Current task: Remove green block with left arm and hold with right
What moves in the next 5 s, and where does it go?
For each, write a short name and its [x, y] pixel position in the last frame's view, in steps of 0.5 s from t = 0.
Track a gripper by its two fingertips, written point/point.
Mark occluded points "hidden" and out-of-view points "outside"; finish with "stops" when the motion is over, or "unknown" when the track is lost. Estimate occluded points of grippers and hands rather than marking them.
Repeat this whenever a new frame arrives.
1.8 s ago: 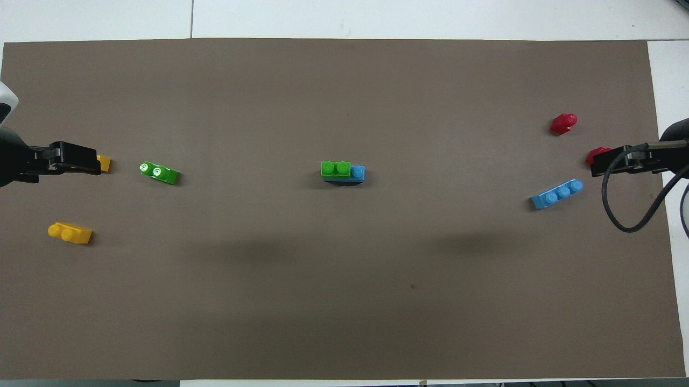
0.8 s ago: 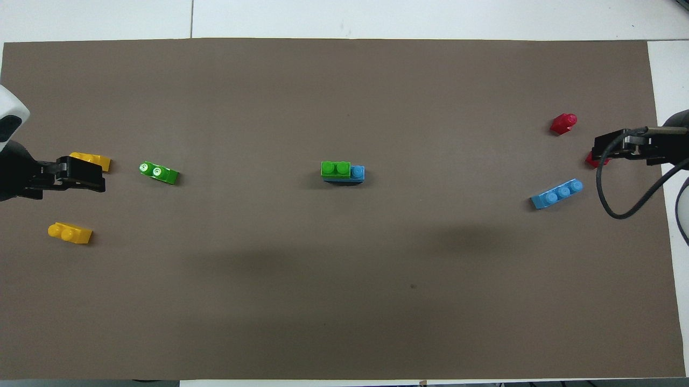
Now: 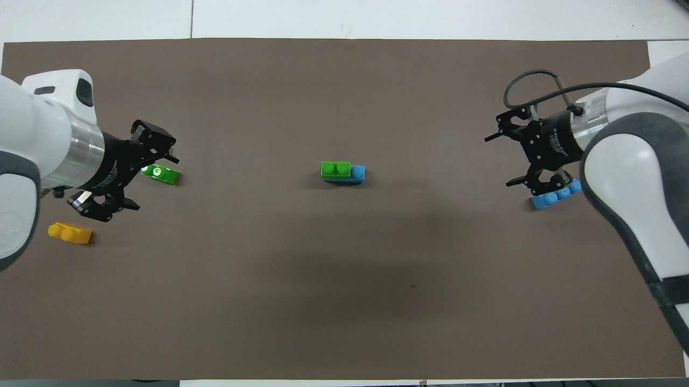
robot's left gripper: [171, 159]/[134, 202] [252, 145]/[240, 192] [292, 146]/[294, 191] [315, 143]/[322, 183] [324, 140]/[332, 179] [324, 142]/[331, 180] [327, 147]/[334, 186] [330, 154]/[336, 192] [331, 156]/[337, 193] [332, 165]/[336, 192] [332, 168]/[334, 183]
robot's right gripper: [508, 180]/[489, 140] [434, 170]/[430, 129] [400, 173]/[400, 134] [386, 194]/[385, 153] [377, 194]/[377, 156] [369, 193]/[369, 155] [362, 193]/[363, 156] [363, 192]/[364, 155] [360, 192]/[360, 158] [356, 183]/[356, 168] [356, 182]/[356, 169]

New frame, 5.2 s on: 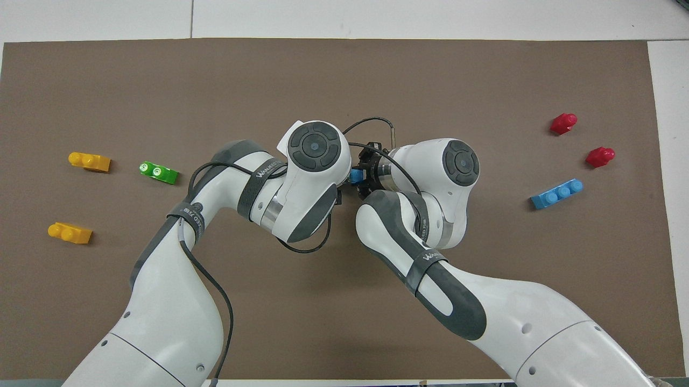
short green block: hidden hidden [222, 183] [159, 201] [126, 215] [155, 222] [160, 229] stops
long blue block: [343, 175] [365, 166] [417, 143] [514, 156] [526, 163] [521, 161] stops
robot's left gripper: [332, 168]/[334, 182] [318, 169]/[319, 185] [224, 172]/[218, 188] [166, 190]/[152, 200] [136, 208]/[121, 211] [165, 219]/[150, 220] [175, 222]/[151, 225] [159, 199]/[116, 204] [119, 187]/[66, 193] [84, 181]/[24, 191] [95, 164]/[36, 172]
robot's right gripper: [356, 182]/[356, 169] [358, 178]/[358, 164] [425, 149]/[422, 134] [525, 160]/[522, 146] [538, 168]/[534, 154] [531, 164]/[528, 151] [533, 166]/[528, 146] [559, 157]/[549, 119] [591, 142]/[555, 113] [625, 150]/[571, 145] [644, 154]/[586, 157]

